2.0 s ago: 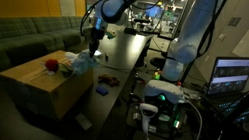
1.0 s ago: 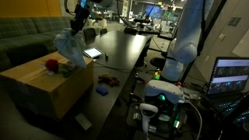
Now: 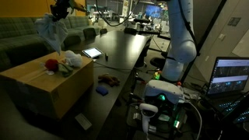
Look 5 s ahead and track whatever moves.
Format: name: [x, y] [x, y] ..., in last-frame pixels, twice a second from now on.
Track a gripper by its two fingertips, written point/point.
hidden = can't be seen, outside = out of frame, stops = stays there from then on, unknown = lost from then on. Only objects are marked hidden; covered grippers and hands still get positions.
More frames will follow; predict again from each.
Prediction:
light blue cloth: [52, 31] [48, 41] [49, 52] [49, 56] [50, 58] stops
gripper: [56, 21]/[55, 21] [51, 32]/[50, 33] [54, 46]/[53, 46] [56, 46]/[52, 48] [55, 40]/[46, 42] [54, 46]/[46, 49] [60, 55]/[53, 60] [61, 59]/[55, 66] [60, 61]/[54, 67] [55, 60]/[48, 67] [54, 61]/[47, 68]

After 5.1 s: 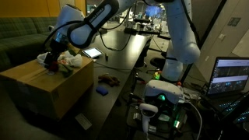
red plush radish with green leaves: [58, 68] [58, 68] [58, 68] [58, 68] [59, 68] [59, 68] [59, 69] [60, 69] [65, 70] [70, 70] [76, 74]
gripper: [54, 61]/[47, 68] [54, 63]/[48, 70] [53, 61]/[47, 67] [54, 57]/[47, 63] [55, 56]/[48, 62] [55, 59]/[49, 65] [56, 60]/[49, 66] [54, 64]/[51, 66] [52, 63]/[51, 64] [58, 64]/[57, 65] [74, 67]/[73, 68]

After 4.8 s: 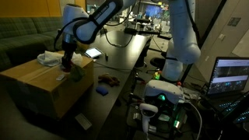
red plush radish with green leaves: [73, 71] [81, 79] [90, 86] [96, 95] [95, 106] [96, 108] stops
gripper: [67, 65]/[66, 67] [83, 71]/[83, 72] [92, 79]/[91, 80] [93, 90]/[92, 91] [93, 97]/[92, 100] [93, 94]/[89, 102] [90, 92]/[85, 102] [89, 96]/[84, 106] [90, 103]/[85, 114] [90, 111]/[84, 122] [90, 114]/[83, 125]

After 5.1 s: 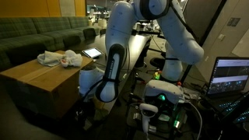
gray rectangular eraser: [83, 122] [83, 122] [83, 121] [83, 120] [83, 119] [83, 117] [84, 116] [84, 115] [84, 115] [84, 121] [84, 125]
gripper: [90, 114]/[83, 125] [90, 119]/[84, 131] [86, 121]/[81, 134] [84, 118]/[79, 130] [84, 116]/[79, 128] [84, 113]/[80, 125] [85, 113]/[81, 124] [85, 113]/[82, 124] [84, 115]/[83, 120] [85, 122]/[85, 123] [87, 134]/[87, 135]

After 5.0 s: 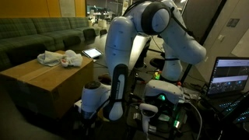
gripper: [87, 134]/[87, 135] [79, 135]/[79, 135] [79, 124]/[79, 128] [82, 118]/[83, 130] [84, 116]/[85, 129] [85, 115]/[86, 127] [84, 115]/[86, 127] stops

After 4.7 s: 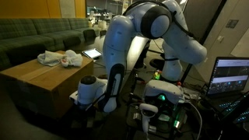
gray rectangular eraser: [82, 124] [82, 124] [82, 124] [82, 124] [82, 124] [82, 124] [80, 123] [79, 120] [79, 109] [78, 92] [75, 77]
gripper: [82, 114]/[83, 126] [83, 117]/[84, 129] [83, 117]/[84, 130] [83, 116]/[85, 128] [86, 117]/[87, 129] [86, 118]/[87, 129] [85, 119]/[86, 126] [85, 116]/[86, 123] [85, 106]/[85, 114] [83, 89]/[83, 95] [83, 73]/[82, 79]

